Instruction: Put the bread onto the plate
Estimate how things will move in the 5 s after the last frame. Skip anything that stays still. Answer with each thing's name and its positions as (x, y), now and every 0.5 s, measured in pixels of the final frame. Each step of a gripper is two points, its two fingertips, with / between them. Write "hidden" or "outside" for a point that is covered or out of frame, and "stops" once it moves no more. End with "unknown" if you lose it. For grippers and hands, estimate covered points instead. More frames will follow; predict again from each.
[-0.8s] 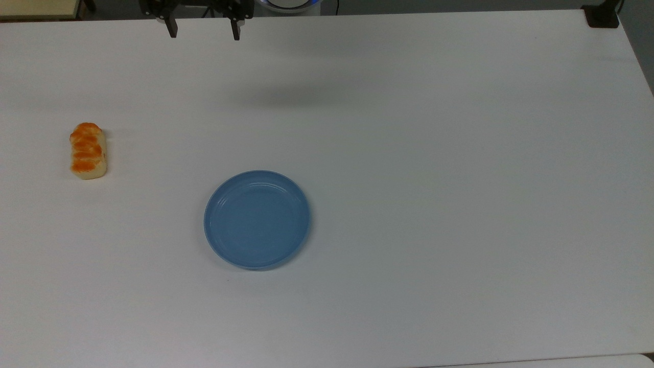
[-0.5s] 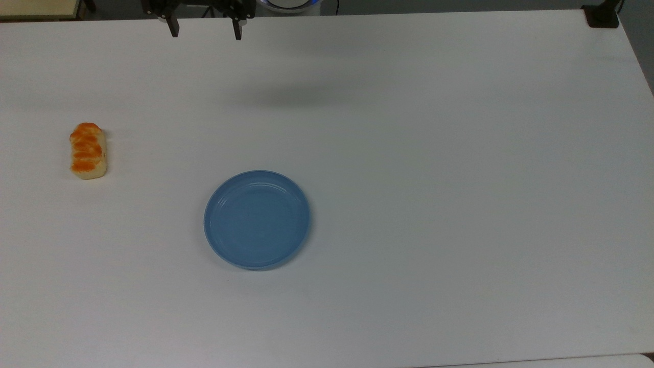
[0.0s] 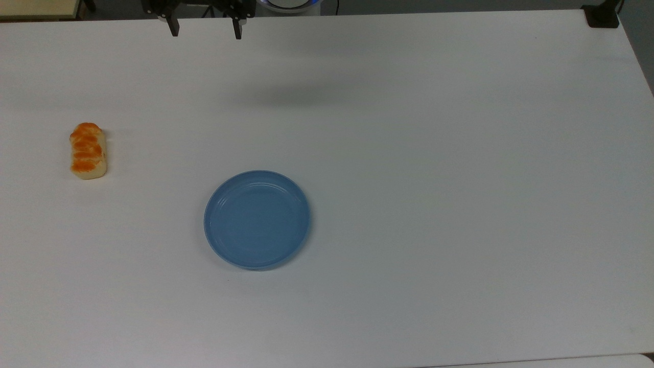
golden bread roll: (88, 151) (88, 151) (88, 151) (88, 151) (88, 151) (88, 151) (88, 151) (88, 153) (131, 155) (233, 191) (246, 207)
black robot gripper: (175, 36)/(238, 39) (178, 33)/(242, 35) (170, 26)/(233, 27) (109, 28)/(171, 24) (67, 75)/(124, 72) (64, 126)/(117, 126) (60, 141)/(110, 143) (73, 146)/(103, 152) (119, 142)/(144, 152) (223, 178)/(247, 189) (230, 193)/(264, 208)

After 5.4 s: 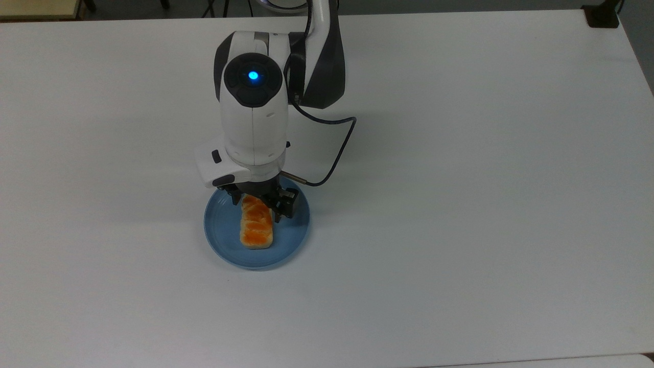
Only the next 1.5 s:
black robot gripper: (235, 204)/(277, 222) (217, 178)/(266, 198) (139, 51)/(197, 73) (114, 4)/(177, 24)

